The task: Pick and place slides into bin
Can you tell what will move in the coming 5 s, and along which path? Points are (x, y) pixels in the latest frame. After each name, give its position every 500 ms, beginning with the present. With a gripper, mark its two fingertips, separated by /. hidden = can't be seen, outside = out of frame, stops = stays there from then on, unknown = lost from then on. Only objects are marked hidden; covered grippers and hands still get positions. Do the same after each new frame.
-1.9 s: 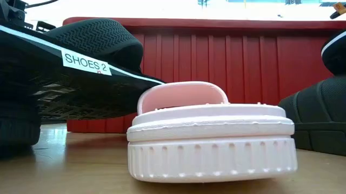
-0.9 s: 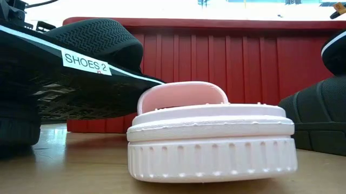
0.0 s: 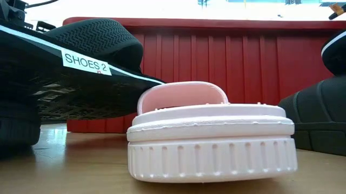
right gripper: (329, 18)/(333, 18) (335, 10)/(339, 10) outside outside outside outside outside outside outside outside outside

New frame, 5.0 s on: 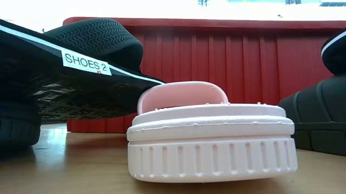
right gripper: outside outside outside outside (337, 30)/(345, 32) (334, 31)/(344, 34) (332, 32)/(344, 36) (331, 32)/(344, 36) (328, 32)/(342, 36) (325, 32)/(340, 36) (323, 33)/(339, 37)

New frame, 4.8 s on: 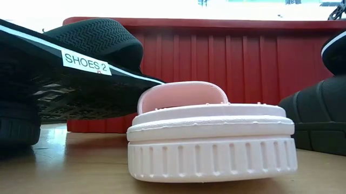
black slide with white stripe: (336, 53) (336, 53) (336, 53) (335, 53) (334, 53) (331, 52) (319, 56) (305, 61) (305, 57) (304, 50) (304, 50)
right gripper: (323, 32)/(339, 37) (323, 33)/(338, 38) (323, 34)/(338, 38) (323, 36)/(337, 39) (324, 37)/(336, 41) (322, 39)/(333, 42) (318, 42)/(329, 44) (315, 45)/(326, 47) (314, 43)/(327, 45) (313, 40)/(330, 43) (311, 39)/(332, 42)

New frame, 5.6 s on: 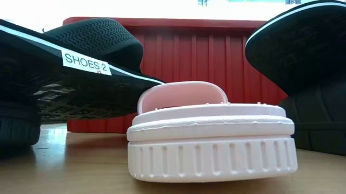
black slide with white stripe: (304, 50) (304, 50) (304, 50) (304, 50) (304, 50) (304, 50) (304, 50) (304, 50) (304, 50) (305, 50) (309, 41)
right gripper: (308, 38)/(335, 41) (307, 39)/(336, 42) (306, 40)/(336, 43) (305, 40)/(336, 43) (306, 40)/(336, 43) (307, 39)/(335, 41) (309, 37)/(333, 40) (314, 36)/(328, 38) (316, 36)/(324, 37) (316, 35)/(324, 36) outside

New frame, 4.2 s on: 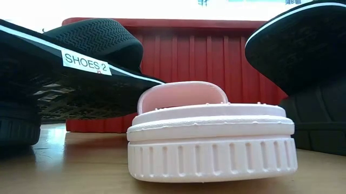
black slide with white stripe: (304, 50) (305, 50) (312, 35) (320, 20) (327, 5) (274, 9) (257, 9) (250, 10) (243, 10) (241, 10) (240, 10)
right gripper: (316, 36)/(324, 37) (316, 35)/(324, 36) outside outside outside outside outside outside (249, 10)/(257, 11) stops

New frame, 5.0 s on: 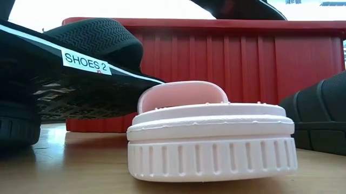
black slide with white stripe: (240, 10) (234, 10) (233, 10) (234, 10) (235, 9) (231, 9) (208, 9) (189, 10) (171, 12) (154, 14) (154, 29)
left gripper: outside (184, 5)/(203, 3) (185, 10)/(205, 6) (188, 18)/(208, 12) (188, 22)/(208, 14) (189, 18)/(207, 12) outside outside outside outside outside
right gripper: (247, 9)/(255, 10) (241, 10)/(249, 11) (239, 9)/(247, 10) (238, 8)/(246, 9) (238, 6)/(246, 8) (235, 6)/(243, 8) (217, 10)/(226, 11) (196, 12)/(205, 13) (171, 15)/(180, 15) (152, 19)/(161, 19) (142, 29)/(159, 29)

